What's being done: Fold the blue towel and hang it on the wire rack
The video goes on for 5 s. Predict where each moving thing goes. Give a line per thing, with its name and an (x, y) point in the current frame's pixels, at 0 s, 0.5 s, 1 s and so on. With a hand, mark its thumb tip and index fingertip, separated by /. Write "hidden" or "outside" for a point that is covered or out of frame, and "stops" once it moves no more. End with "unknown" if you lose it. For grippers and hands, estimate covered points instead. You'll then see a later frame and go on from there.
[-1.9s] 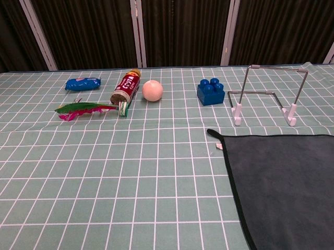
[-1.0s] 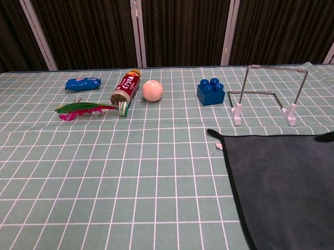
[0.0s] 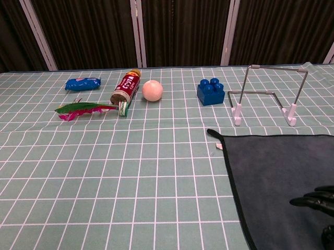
blue and grey towel: (295, 190) (295, 190) (295, 190) (295, 190) (295, 190) (293, 180) (291, 170) (290, 163) (288, 158) stops
silver and black robot hand: (333, 249)/(328, 249) (333, 249)/(331, 249) (333, 249)/(333, 249) (333, 249)/(333, 249) (333, 247)/(330, 241) (326, 203)/(321, 195) (310, 161)/(305, 154) (292, 140)/(287, 134) (284, 132)/(280, 126) (280, 129)/(276, 124) (285, 138)/(273, 121)

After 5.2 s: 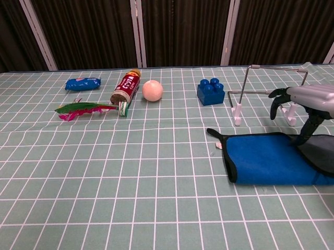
silver and black robot hand: (290, 144)/(272, 119) (333, 146)/(308, 132) (333, 159)/(333, 148) (333, 166)/(333, 160) (333, 160)/(333, 154) (333, 146)/(333, 139) outside outside (298, 142)/(269, 91) (262, 157)/(227, 139) (256, 166)/(221, 150)

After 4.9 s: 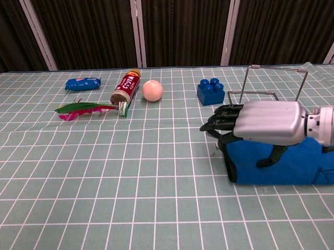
blue and grey towel: (288, 159) (288, 159) (288, 159) (288, 159) (289, 159) (289, 159) (288, 158) (284, 150) (268, 122) (280, 67) (293, 58)
silver and black robot hand: (256, 165)/(221, 149) (256, 168)/(222, 152) (250, 167)/(220, 158) (250, 166)/(230, 160) (250, 166)/(236, 162) (247, 165)/(236, 163) (246, 161)/(235, 158) (244, 134)/(233, 127) (255, 77)/(246, 63) (300, 13)/(290, 9) (302, 6)/(295, 0)

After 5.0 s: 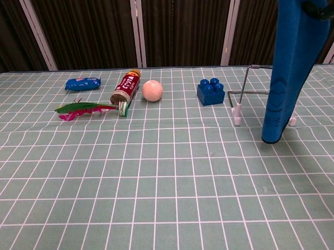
blue and grey towel: (293, 58) (279, 65) (293, 55) (317, 73) (329, 81) (308, 66) (295, 65) (286, 63) (278, 62) (273, 71) (273, 72)
silver and black robot hand: (302, 6)/(295, 0) (293, 23)/(288, 10) (313, 9)/(308, 0) (333, 10)/(333, 0) outside (306, 20)/(305, 8) (292, 21)/(293, 9) (284, 20)/(285, 9) (276, 20)/(277, 10) (268, 30)/(270, 19) (268, 32)/(269, 21)

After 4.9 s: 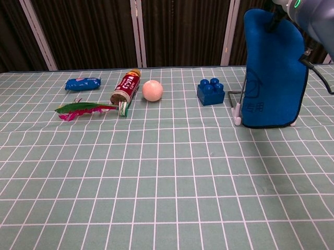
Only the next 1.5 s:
blue and grey towel: (273, 70) (273, 79) (273, 92) (273, 92)
silver and black robot hand: (268, 30)/(269, 19) (268, 41)/(267, 29) (260, 36)/(264, 10) outside

